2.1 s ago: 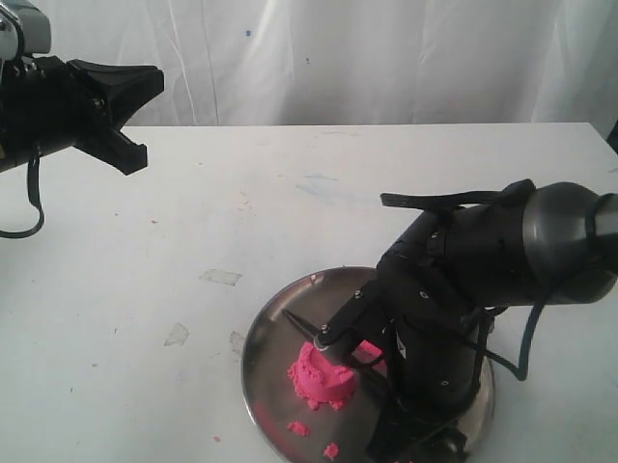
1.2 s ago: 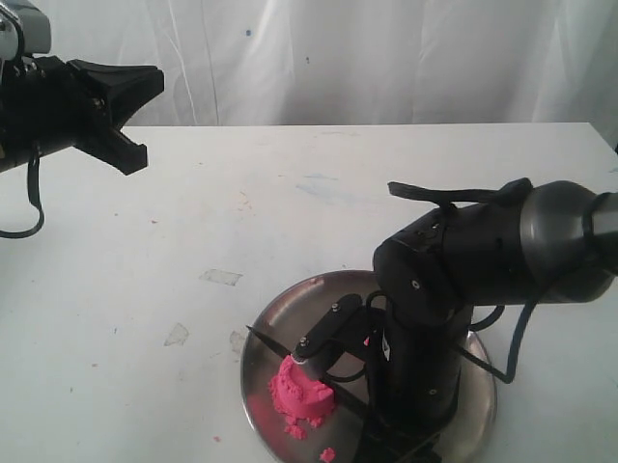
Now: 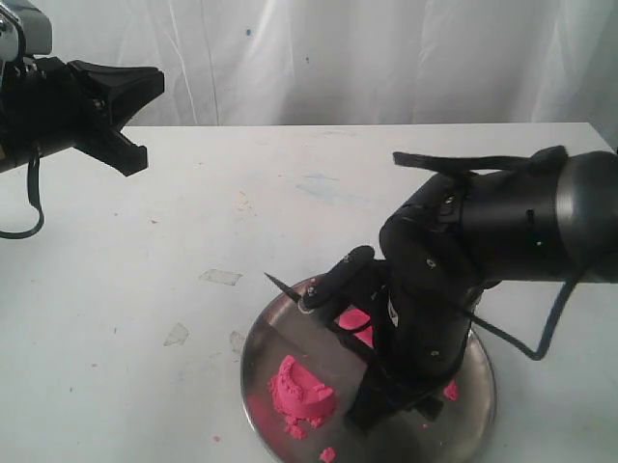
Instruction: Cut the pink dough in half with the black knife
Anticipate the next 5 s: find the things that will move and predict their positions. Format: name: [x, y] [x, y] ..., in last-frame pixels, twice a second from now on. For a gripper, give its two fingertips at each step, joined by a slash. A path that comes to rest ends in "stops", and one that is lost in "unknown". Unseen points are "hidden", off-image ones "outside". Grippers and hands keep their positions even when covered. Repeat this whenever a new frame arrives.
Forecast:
black knife: [352, 343] [296, 171] [360, 208] [406, 249] [413, 299] [411, 313] [409, 319] stops
robot's left gripper: [160, 79]/[163, 81] [161, 79]/[164, 81] [167, 103]/[170, 105] [165, 110]/[168, 111] [165, 110]/[168, 112] [165, 110]/[168, 112] [165, 110]/[168, 112] [165, 110]/[168, 112] [162, 104]/[165, 105] stops
robot's right gripper: [402, 404]/[415, 388] [333, 247]/[350, 232] [462, 229]/[482, 222] [446, 322]/[462, 312] [443, 350]/[458, 340] [445, 375]/[460, 365] [432, 370]/[459, 352] [408, 352]/[441, 336] [425, 251]/[425, 251] [550, 49]/[550, 49] outside

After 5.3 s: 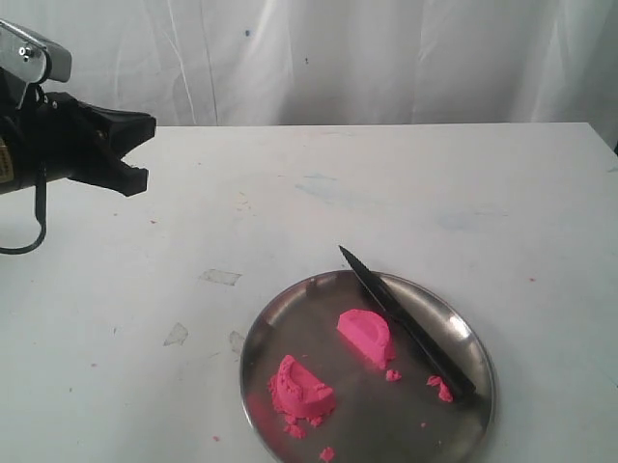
robot's left gripper: [152, 124]/[155, 125] [152, 140]/[155, 141] [151, 141]/[154, 142] [151, 141]/[154, 142] [151, 141]/[154, 143] outside outside outside outside outside outside

